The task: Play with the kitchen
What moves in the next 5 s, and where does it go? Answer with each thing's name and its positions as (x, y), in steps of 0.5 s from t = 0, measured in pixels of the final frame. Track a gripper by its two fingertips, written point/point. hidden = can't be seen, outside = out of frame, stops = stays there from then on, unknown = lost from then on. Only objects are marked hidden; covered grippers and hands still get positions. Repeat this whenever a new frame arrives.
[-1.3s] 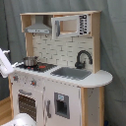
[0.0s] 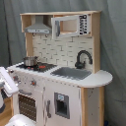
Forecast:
gripper: (13, 70)/(20, 79) (17, 74)/(24, 84) (21, 77)/(27, 86) (21, 79)/(28, 89) (24, 79)/(30, 89) (27, 78)/(33, 88) (28, 78)/(34, 88) (30, 79)/(36, 88) (32, 79)/(38, 88) (35, 83)/(35, 83) (34, 82)/(34, 82)

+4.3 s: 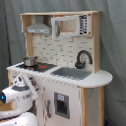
gripper: (35, 83)/(35, 83) (35, 82)/(35, 82) (34, 82)/(34, 82) (34, 82)/(34, 82) (34, 82)/(34, 82) (35, 82)/(35, 82) (35, 82)/(35, 82) (35, 82)/(35, 82) (31, 81)/(39, 83) (31, 81)/(39, 84) (28, 81)/(35, 85)

